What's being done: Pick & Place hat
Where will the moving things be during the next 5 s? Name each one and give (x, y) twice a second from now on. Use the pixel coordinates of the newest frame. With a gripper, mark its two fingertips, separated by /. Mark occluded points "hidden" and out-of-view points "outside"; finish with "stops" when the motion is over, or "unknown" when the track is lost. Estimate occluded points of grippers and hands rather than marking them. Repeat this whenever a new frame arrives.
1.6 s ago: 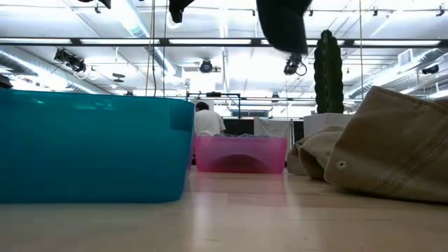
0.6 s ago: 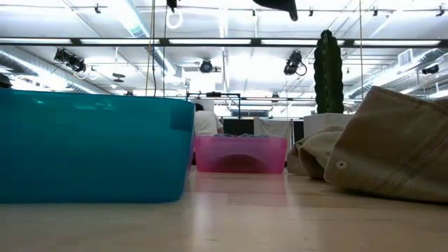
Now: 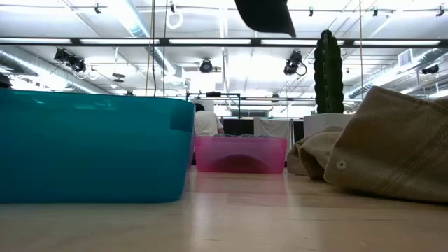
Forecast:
dark blue cap: (266, 13) (259, 16) (251, 20) (244, 24) (243, 24) (243, 27) (242, 30) (237, 43) (236, 52) (241, 60) (241, 74)
robot's left gripper: outside outside outside outside outside outside outside outside (256, 13)/(256, 13) (252, 19)/(252, 19) (253, 35)/(253, 35)

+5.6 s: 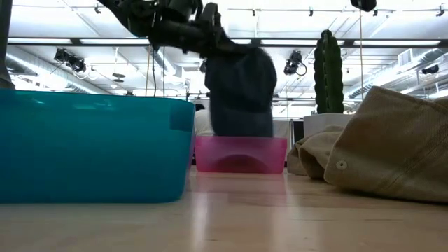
dark blue cap: (242, 93) (240, 101) (239, 111) (239, 121) (239, 128) (238, 131) (238, 133) (237, 139) stops
robot's left gripper: (250, 51)/(250, 51) (247, 61)/(247, 61) (253, 75)/(253, 75) (251, 88)/(251, 88) (251, 102)/(251, 102) (246, 110)/(246, 110) (244, 115)/(244, 115) (240, 126)/(240, 126) (234, 130)/(234, 130) (234, 129)/(237, 128) (240, 116)/(249, 112)
robot's right gripper: outside outside outside outside outside outside outside outside outside (307, 12)/(307, 12) (325, 33)/(325, 33)

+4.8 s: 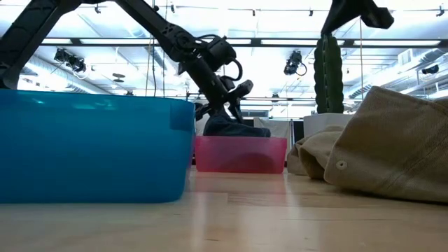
robot's left gripper: (237, 122)/(245, 118) (246, 103)/(257, 97) (228, 78)/(236, 75) (192, 76)/(197, 75) (196, 71)/(198, 70) (203, 70)/(203, 70) (156, 78)/(156, 78) (191, 38)/(191, 38) (215, 9)/(215, 9) stops
robot's right gripper: (325, 33)/(325, 33) (326, 33)/(326, 33) (343, 39)/(345, 40) (346, 39)/(348, 40) (346, 38)/(348, 40) (351, 40)/(353, 41) (367, 44)/(367, 44) (414, 81)/(414, 81) (424, 88)/(439, 96) (391, 103)/(419, 114) (382, 142)/(411, 149)

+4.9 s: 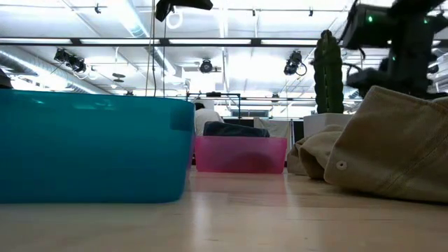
beige cap: (330, 154) (316, 155) (302, 156) (293, 154) (305, 134) (270, 55) (244, 11) (245, 10) (245, 10) (245, 5) (244, 5)
pink plastic bin: (241, 155) (237, 155) (234, 155) stops
robot's left gripper: (216, 7)/(217, 7) (217, 6)/(218, 5) (220, 2)/(220, 1) (220, 2)/(220, 1) (219, 3)/(219, 3) (221, 4)/(221, 3) outside outside (234, 2)/outside (235, 11)/outside outside
robot's right gripper: (376, 134)/(404, 142) (368, 151)/(396, 166) (352, 150)/(369, 165) (349, 142)/(349, 143) (351, 88)/(351, 88) (351, 2)/(351, 2) outside outside outside outside outside

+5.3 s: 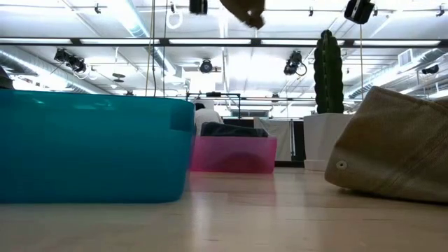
beige cap: (244, 6) (241, 6) (242, 6) (247, 6) (257, 3) (266, 1) (250, 2) (227, 10) (188, 27) (161, 35) (122, 39)
robot's right gripper: outside outside outside outside outside outside outside outside/(348, 3) outside outside outside

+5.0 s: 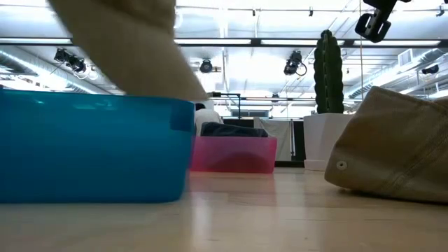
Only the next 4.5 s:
beige cap: (122, 39) (82, 64) (65, 82) (61, 93) (55, 102) (49, 110) (45, 118) (42, 126) stops
robot's left gripper: outside outside (154, 13)/(154, 13) (128, 55)/(129, 54) (124, 64)/(124, 64) (67, 71)/(67, 71) (33, 72)/(33, 72) (20, 70)/(21, 70) (35, 57)/(57, 55) (139, 0)/outside
robot's right gripper: outside outside outside outside outside (341, 1)/(341, 2) (339, 5)/(339, 5) (339, 5)/(339, 5) (343, 4)/(342, 11) (378, 15)/(377, 35)

